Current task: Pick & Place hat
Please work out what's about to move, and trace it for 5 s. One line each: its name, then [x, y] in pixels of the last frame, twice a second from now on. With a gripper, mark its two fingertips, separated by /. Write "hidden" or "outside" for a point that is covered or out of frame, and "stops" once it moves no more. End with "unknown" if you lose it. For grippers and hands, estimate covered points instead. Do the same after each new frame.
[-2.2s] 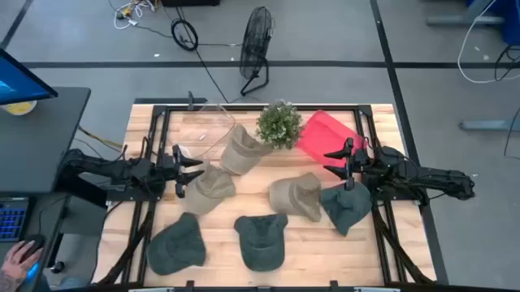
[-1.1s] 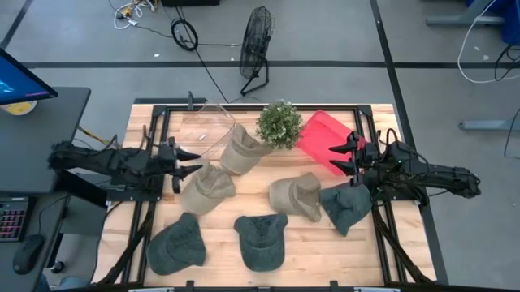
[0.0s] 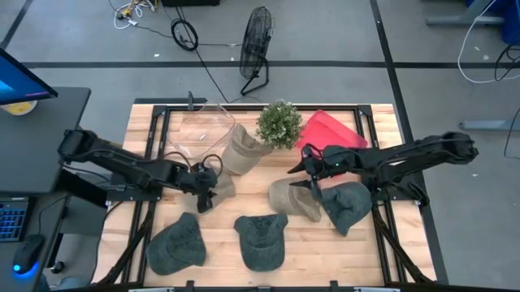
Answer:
tan cap: [207, 188] [209, 190] [216, 184] [218, 159] [205, 128] [196, 130] [188, 134] stops
tan cap: [244, 151] [244, 151] [244, 151] [244, 151] [244, 151] [244, 151] [244, 151] [244, 151] [244, 151] [244, 151] [234, 148]
clear plastic bin: [201, 133] [201, 133] [201, 133] [202, 133] [202, 134] [199, 134] [193, 135] stops
robot's left gripper: [215, 187]/[216, 195] [212, 193]/[213, 195] [228, 195]/[228, 195] [224, 154]/[224, 154] [202, 119]/[202, 119] [199, 130]/[199, 130] [198, 136]/[198, 138] [232, 140]/[234, 150] [250, 147]/[250, 157] [246, 146]/[246, 155] [241, 155]/[241, 155]

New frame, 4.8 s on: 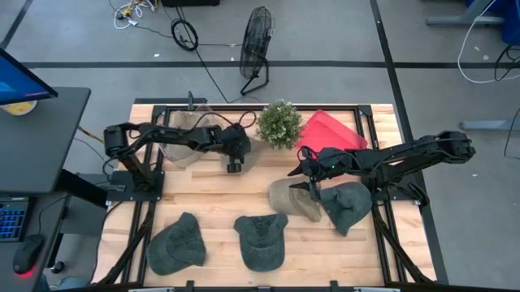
tan cap: [243, 151] [219, 144] [197, 134] stops
tan cap: [296, 196] [296, 196] [296, 196] [296, 196] [296, 196] [296, 196] [295, 196] [294, 196] [277, 194] [261, 181] [253, 189]
robot's left gripper: [246, 152]/[246, 153] [219, 145]/[219, 145] [190, 134]/[190, 134] [195, 134]/[195, 134] [197, 138]/[197, 144] [217, 146]/[220, 157] [224, 158]/[226, 169] [224, 158]/[226, 169] [224, 158]/[227, 169] [236, 160]/[237, 171] [237, 162]/[237, 173]
robot's right gripper: [289, 187]/[288, 176] [290, 187]/[288, 176] [290, 187]/[288, 176] [290, 187]/[288, 176] [290, 187]/[288, 176] [288, 186]/[287, 175] [298, 201]/[298, 191] [294, 208]/[295, 199] [285, 206]/[285, 205] [273, 190]/[273, 190] [270, 196]/[270, 195]

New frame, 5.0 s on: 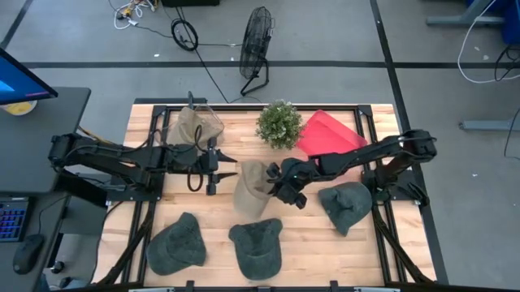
tan cap: [253, 189] [251, 188] [254, 186] [247, 176] [239, 167] [231, 157] [218, 147] [205, 137] [197, 130] stops
robot's left gripper: [237, 162]/[237, 173] [251, 168]/[249, 182] [246, 166]/[247, 181] [246, 173]/[246, 182] [244, 178]/[244, 178] [223, 152]/[223, 153] [200, 131]/[200, 131] [199, 134]/[199, 134] [189, 130]/[190, 132] [200, 115]/[203, 124] [194, 121]/[196, 127]
robot's right gripper: [270, 196]/[270, 195] [266, 193]/[266, 193] [269, 187]/[269, 187] [263, 182]/[262, 182] [265, 182]/[263, 178] [270, 187]/[267, 180] stops

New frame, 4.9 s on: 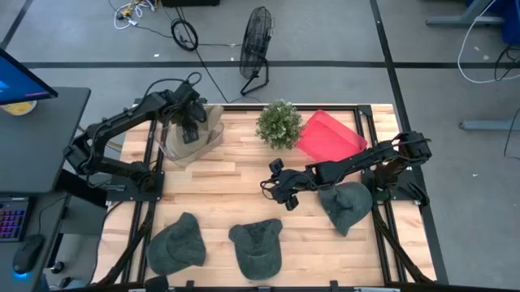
robot's left gripper: [195, 121]/[197, 127] [197, 111]/[201, 123] [196, 103]/[202, 116] [202, 110]/[208, 121] [205, 118]/[206, 120] [200, 131]/[200, 131] [196, 143]/[196, 143] [201, 143]/[202, 147] [200, 137]/[205, 146] [217, 144]/[221, 154] [234, 171]/[236, 180]
robot's right gripper: [269, 190]/[266, 182] [268, 189]/[265, 181] [268, 189]/[265, 182] [269, 191]/[265, 184] [269, 191]/[265, 184] [269, 191]/[265, 184] [269, 191]/[265, 184] [268, 191]/[265, 184] [267, 191]/[264, 184] [272, 211]/[269, 203] [274, 237]/[270, 229]

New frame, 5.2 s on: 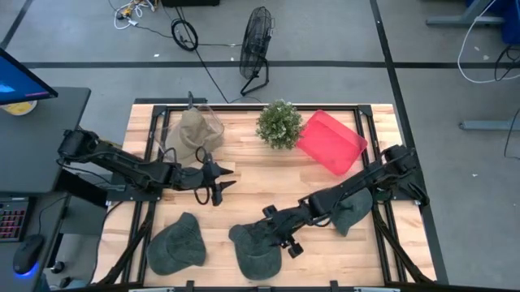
dark green cap: [257, 248] [254, 247] [263, 223] [319, 153] [338, 130] [336, 132] [330, 139] stops
dark green cap: [346, 207] [346, 207] [346, 207] [346, 207] [346, 207] [346, 207] [346, 207] [346, 207] [346, 207] [346, 188] [346, 170]
robot's right gripper: [269, 246]/[264, 238] [268, 253]/[261, 243] [273, 229]/[272, 228] [319, 156]/[320, 155] [337, 132]/[337, 132] [325, 134]/[326, 134] [314, 148]/[320, 143] [330, 181]/[333, 173] [342, 197]/[347, 189] [340, 197]/[341, 195] [318, 203]/[318, 203]

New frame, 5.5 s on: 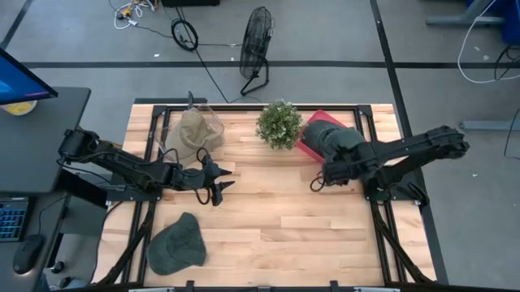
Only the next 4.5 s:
dark green cap: [345, 152] [336, 140] [335, 140] [336, 142] stops
robot's left gripper: [232, 173]/[235, 182] [232, 173]/[235, 182] [232, 173]/[235, 182] [234, 178]/[237, 187] [239, 203]/[237, 213] [232, 211]/[232, 220] [199, 210]/[203, 217] [177, 231]/[184, 237] [166, 242]/[174, 246] [164, 235]/[173, 240]
robot's right gripper: [340, 155]/[340, 155] [331, 141]/[331, 141] [331, 146]/[328, 143] [333, 148]/[329, 142] [307, 180]/[305, 174] [292, 210]/[289, 204] [288, 204]/[286, 197] [290, 203]/[288, 197] [286, 207]/[283, 201] [280, 210]/[278, 204]

